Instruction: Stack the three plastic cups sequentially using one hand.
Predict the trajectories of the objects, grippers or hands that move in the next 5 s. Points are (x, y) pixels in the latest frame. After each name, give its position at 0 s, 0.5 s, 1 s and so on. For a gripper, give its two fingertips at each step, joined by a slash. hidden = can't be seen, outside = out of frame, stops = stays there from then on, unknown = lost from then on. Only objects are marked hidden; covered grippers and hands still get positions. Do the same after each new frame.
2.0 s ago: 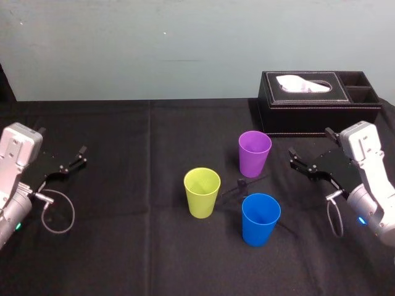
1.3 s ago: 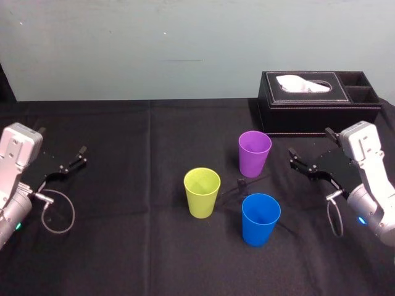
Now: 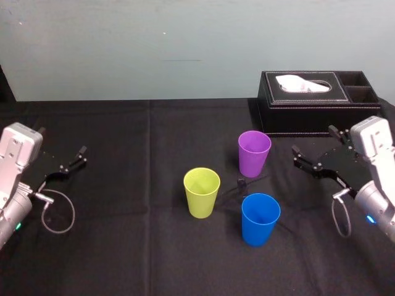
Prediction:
robot's right gripper: (292, 145)/(326, 127) (305, 147)/(339, 125) (304, 178)/(331, 149) (302, 205)/(322, 172) (291, 231)/(307, 195) (282, 239)/(298, 204) (274, 238)/(290, 205) (268, 238)/(283, 205) (262, 238)/(277, 205) (255, 235)/(271, 203) (249, 232)/(266, 201)

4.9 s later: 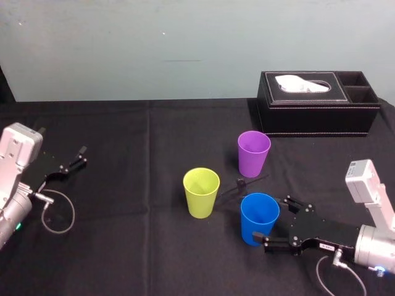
blue plastic cup: (259, 220) (259, 219) (257, 219) (257, 220) (257, 220) (264, 197) (273, 153) (271, 141) (270, 128) (266, 125) (263, 123)
robot's right gripper: (250, 232)/(267, 201) (244, 228)/(261, 198) (245, 227)/(260, 199) (246, 224)/(259, 202) (246, 224)/(259, 202) (252, 201)/(266, 180) (259, 154)/(277, 135) (259, 132)/(279, 115) (255, 127)/(276, 111) (252, 124)/(272, 108) (249, 122)/(270, 107)

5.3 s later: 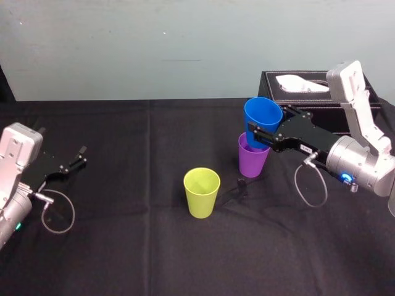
blue plastic cup: (262, 122) (260, 125) (259, 129) (258, 132) (258, 133) (254, 149) stops
robot's right gripper: (248, 120)/(268, 106) (245, 122)/(265, 108) (244, 125)/(264, 111) (245, 130)/(264, 117) (245, 131)/(265, 117) (242, 133)/(269, 115) (242, 133)/(269, 115) (242, 141)/(268, 119) (237, 182)/(259, 156) (226, 204)/(247, 177) (222, 207)/(243, 180)

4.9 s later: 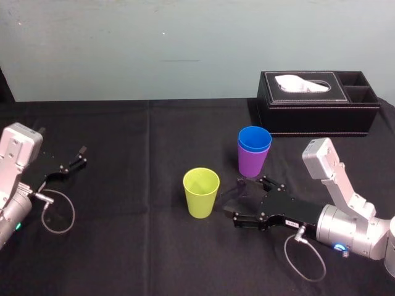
lime green plastic cup: (201, 192) (201, 192) (201, 192) (201, 192) (201, 192) (201, 192) (202, 191) (202, 190) (202, 190) (209, 183) (229, 142)
robot's right gripper: (223, 207)/(243, 180) (216, 207)/(237, 180) (207, 207)/(227, 180) (201, 207)/(221, 180) (195, 206)/(215, 180) (189, 203)/(210, 177) (189, 202)/(209, 176) (191, 198)/(206, 179) (191, 198)/(206, 179) (197, 191)/(212, 172) (216, 151)/(234, 132)

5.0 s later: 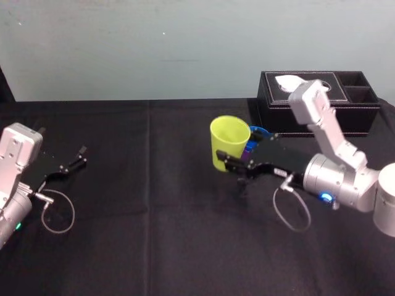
lime green plastic cup: (229, 142) (241, 131) (254, 120) (260, 114) (258, 118) (258, 122) (257, 131) (255, 143) stops
robot's right gripper: (216, 151)/(234, 132) (242, 113)/(262, 97) (250, 112)/(270, 99) (246, 119)/(266, 106) (244, 122)/(264, 109) (245, 126)/(264, 113) (245, 129)/(264, 115) (243, 131)/(267, 113) (243, 131)/(269, 112) (268, 130)/(297, 112) (298, 142)/(328, 127)

